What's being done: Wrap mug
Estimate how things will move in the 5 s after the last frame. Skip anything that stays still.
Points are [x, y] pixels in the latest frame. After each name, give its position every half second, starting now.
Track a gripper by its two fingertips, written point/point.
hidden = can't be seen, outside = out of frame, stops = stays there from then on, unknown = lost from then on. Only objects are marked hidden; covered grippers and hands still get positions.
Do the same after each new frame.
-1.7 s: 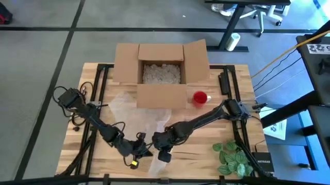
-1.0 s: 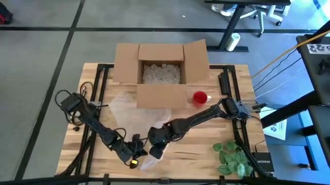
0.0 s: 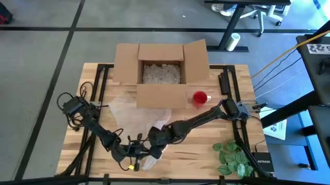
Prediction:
left gripper: [154, 152]/[154, 150] [154, 151]/[154, 149] [155, 150]/[154, 147] [156, 150]/[155, 147] [153, 147]/[152, 146] [146, 150]/[146, 149] [147, 151]/[147, 149] [151, 145]/[151, 144] [154, 142]/[154, 140] stops

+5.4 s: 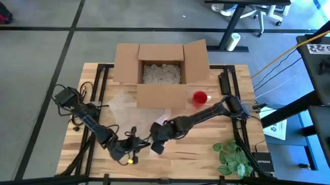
left gripper: [152, 144]/[151, 143] [152, 141]/[152, 140] [155, 141]/[154, 139] [157, 141]/[156, 139] [157, 144]/[157, 142] [159, 144]/[158, 142] [155, 149]/[155, 147] [150, 155]/[150, 153] [147, 160]/[146, 158] [152, 160]/[151, 158] [154, 154]/[153, 152]
right gripper: [153, 142]/[155, 137] [154, 142]/[155, 137] [154, 142]/[156, 137] [154, 141]/[156, 136] [158, 136]/[159, 131] [160, 137]/[161, 132] [162, 140]/[163, 135] [163, 143]/[165, 139] [169, 144]/[170, 141] [190, 139]/[190, 137] [176, 127]/[177, 125]

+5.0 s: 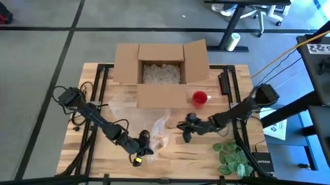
clear bubble wrap sheet: [140, 126] [141, 125] [142, 125] [145, 125] stops
left gripper: [154, 154]/[153, 152] [148, 150]/[147, 147] [149, 143]/[148, 141] [147, 144]/[146, 142] [148, 147]/[147, 145] [153, 147]/[153, 145] [157, 147]/[156, 145] [158, 145]/[157, 143] [149, 144]/[149, 143] [144, 145]/[143, 144] [144, 147]/[144, 145]
right gripper: [176, 127]/[177, 125] [164, 137]/[165, 135] [166, 147]/[167, 145] [174, 147]/[175, 145] [178, 144]/[179, 141] [177, 143]/[177, 138] [173, 141]/[172, 136] [165, 139]/[165, 134] [159, 139]/[161, 134] [158, 141]/[159, 135] [158, 143]/[159, 137]

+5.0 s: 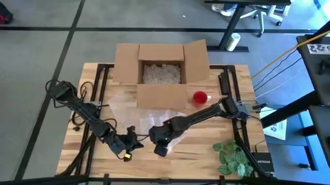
left gripper: [144, 147]/[144, 145] [145, 153]/[144, 152] [147, 154]/[147, 151] [153, 144]/[153, 141] [156, 144]/[156, 141] [158, 147]/[158, 143] [158, 148]/[158, 144] [159, 148]/[159, 145] [159, 148]/[159, 146] stops
right gripper: [158, 143]/[159, 137] [164, 144]/[164, 138] [167, 144]/[167, 139] [166, 145]/[166, 140] [165, 145]/[165, 140] [165, 145]/[165, 140] [167, 148]/[167, 143] [171, 153]/[171, 148] [174, 158]/[176, 154] [180, 158]/[181, 154] [185, 158]/[187, 155]

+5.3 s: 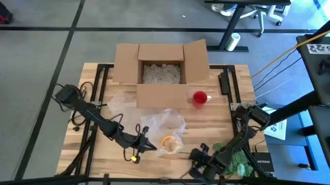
clear bubble wrap sheet: [147, 124] [147, 124] [147, 124] [147, 125] [147, 127] [147, 133] [145, 135] [145, 135] [144, 135] [143, 133] [141, 132]
left gripper: [157, 150]/[157, 149] [144, 143]/[143, 141] [142, 144]/[141, 141] [147, 137]/[147, 135] [153, 132]/[152, 129] [160, 141]/[160, 139] [160, 144]/[160, 142] [161, 142]/[161, 140] [162, 139]/[162, 137] [155, 130]/[154, 128] [146, 128]/[145, 126]
right gripper: [189, 158]/[190, 156] [197, 149]/[197, 146] [200, 138]/[201, 136] [195, 143]/[196, 141] [187, 150]/[188, 148] [182, 146]/[183, 145] [175, 140]/[176, 138] [169, 138]/[170, 135] [163, 135]/[163, 133] [167, 140]/[168, 137] [164, 144]/[166, 141]

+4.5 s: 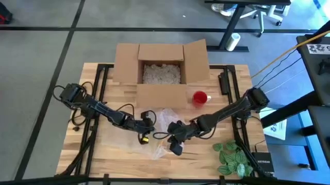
left gripper: [155, 130]/[154, 128] [146, 128]/[145, 126] [150, 132]/[149, 130] [154, 135]/[154, 133] [160, 138]/[161, 135] [164, 142]/[167, 138] [163, 146]/[166, 143] stops
right gripper: [167, 140]/[168, 137] [164, 144]/[166, 141] [166, 146]/[167, 142] [167, 148]/[168, 144] [168, 150]/[169, 146] [168, 153]/[169, 149] [167, 153]/[168, 149] [166, 150]/[167, 146] [164, 147]/[164, 143] [162, 146]/[162, 141] [163, 148]/[163, 144]

